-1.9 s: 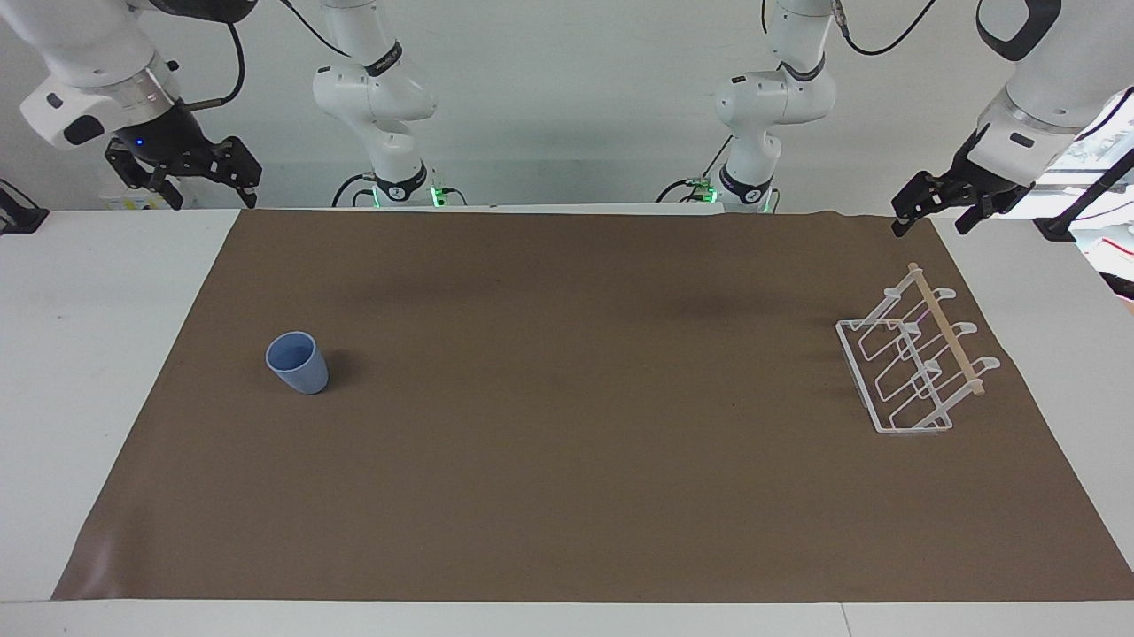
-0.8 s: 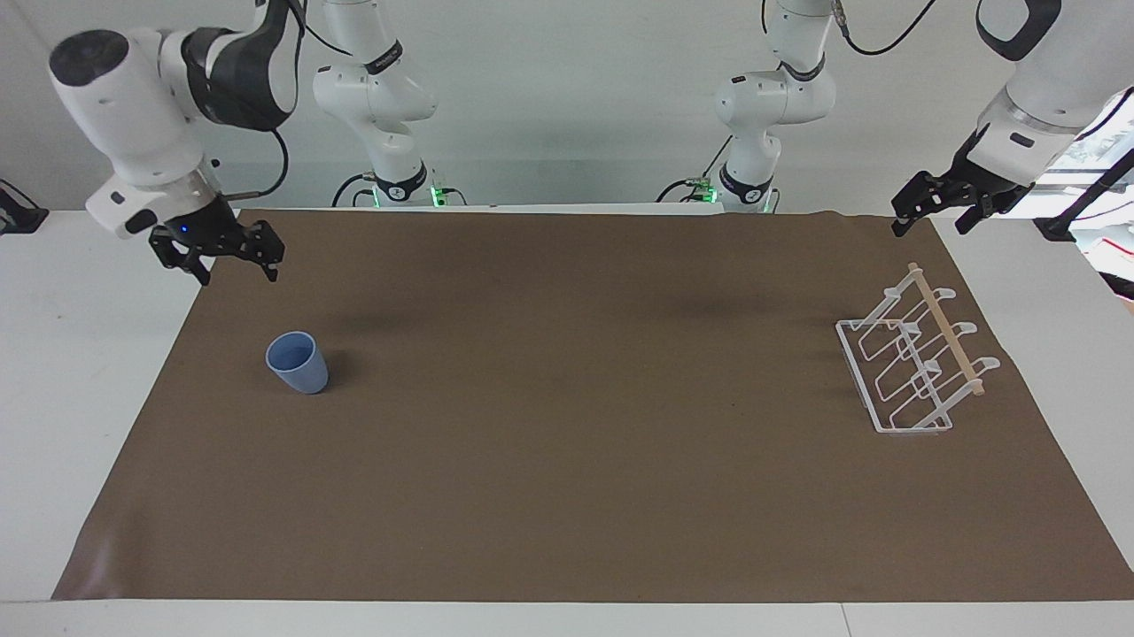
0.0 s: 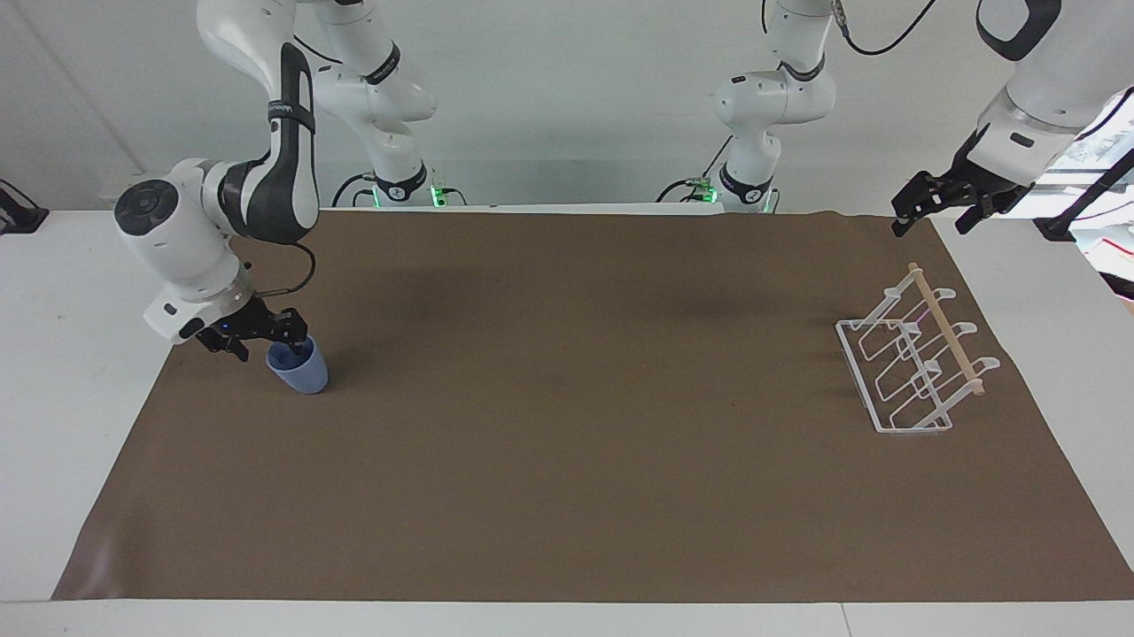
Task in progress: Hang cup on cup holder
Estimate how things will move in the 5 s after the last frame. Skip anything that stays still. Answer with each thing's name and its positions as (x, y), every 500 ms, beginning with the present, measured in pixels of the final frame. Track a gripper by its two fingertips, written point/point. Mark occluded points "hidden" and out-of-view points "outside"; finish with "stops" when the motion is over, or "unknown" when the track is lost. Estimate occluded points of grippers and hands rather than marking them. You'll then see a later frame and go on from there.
blue cup: (298, 363) (298, 363) (306, 360) (392, 328) (557, 289) (659, 254) (696, 236) stops
robot's left gripper: (901, 230)/(960, 227) (900, 229)/(959, 226) (901, 228)/(960, 225) (892, 235)/(944, 220) (826, 243)/(849, 207) (780, 233)/(769, 184) (708, 217)/(705, 170) (706, 246)/(699, 201) (705, 262)/(696, 218) (691, 261)/(684, 222) (687, 261)/(681, 225)
robot's right gripper: (249, 358)/(298, 352) (265, 375)/(297, 370) (280, 368)/(283, 367) (374, 342)/(376, 341) (549, 305)/(551, 304) (666, 260)/(667, 259) (685, 245)/(686, 243) stops

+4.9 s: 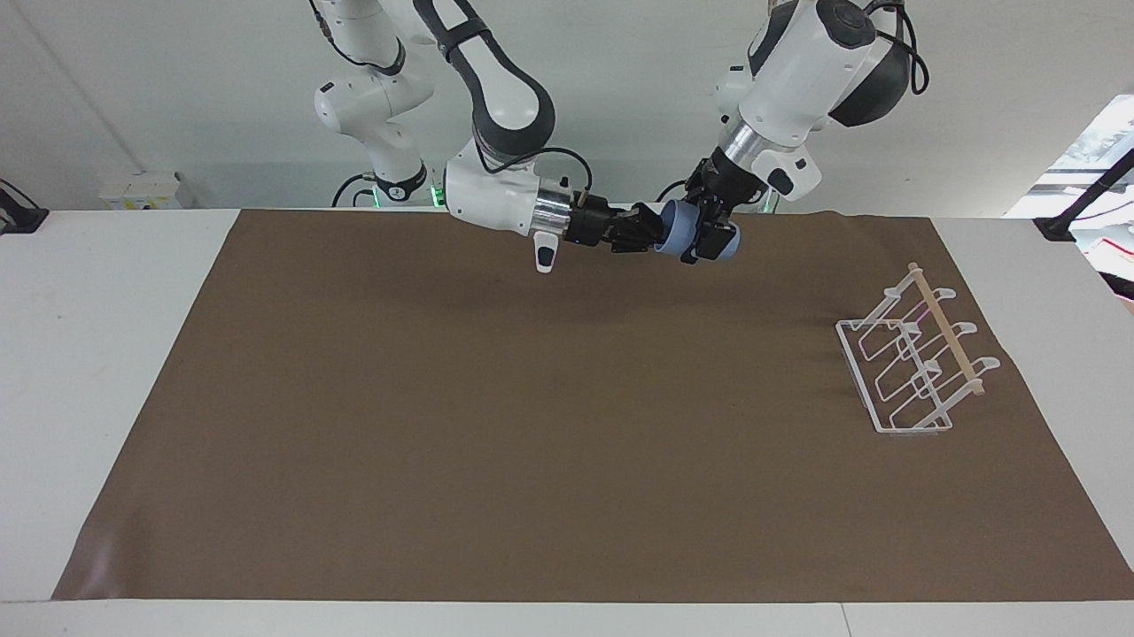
blue cup: (698, 232) (685, 227) (757, 244) (831, 269) (903, 310) (931, 326) (940, 325) (951, 335) (953, 350) (936, 369) (916, 385)
robot's left gripper: (687, 261)/(681, 225) (671, 255)/(667, 221) (707, 266)/(704, 232) (827, 292)/(823, 255) (910, 336)/(908, 292) (940, 354)/(929, 311) (957, 351)/(943, 307) (968, 360)/(954, 316) (972, 375)/(960, 331) (956, 391)/(946, 345) (960, 388)/(943, 336)
robot's right gripper: (682, 243)/(684, 242) (671, 254)/(684, 242) (637, 267)/(656, 244) (529, 291)/(552, 263) (329, 306)/(373, 286) (210, 237)/(279, 227) (193, 206)/(263, 200) (203, 203)/(274, 197) stops

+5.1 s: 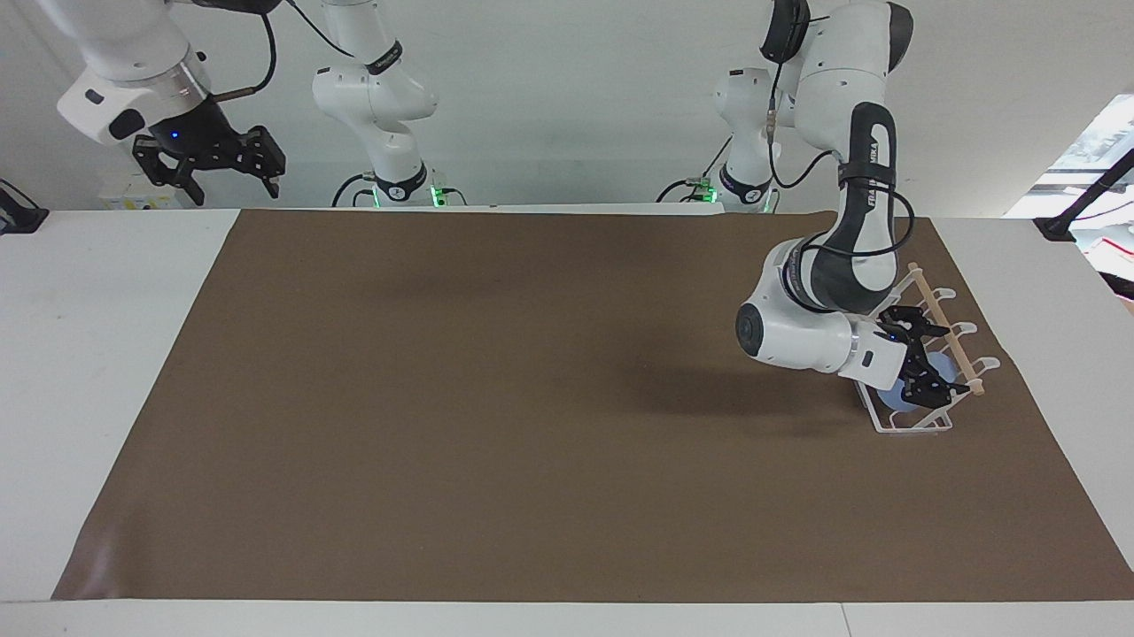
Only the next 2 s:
robot's left gripper: (968, 386)/(950, 333) (962, 353)/(969, 297) (939, 321)/(974, 278) (905, 275)/(961, 253) (867, 255)/(923, 249)

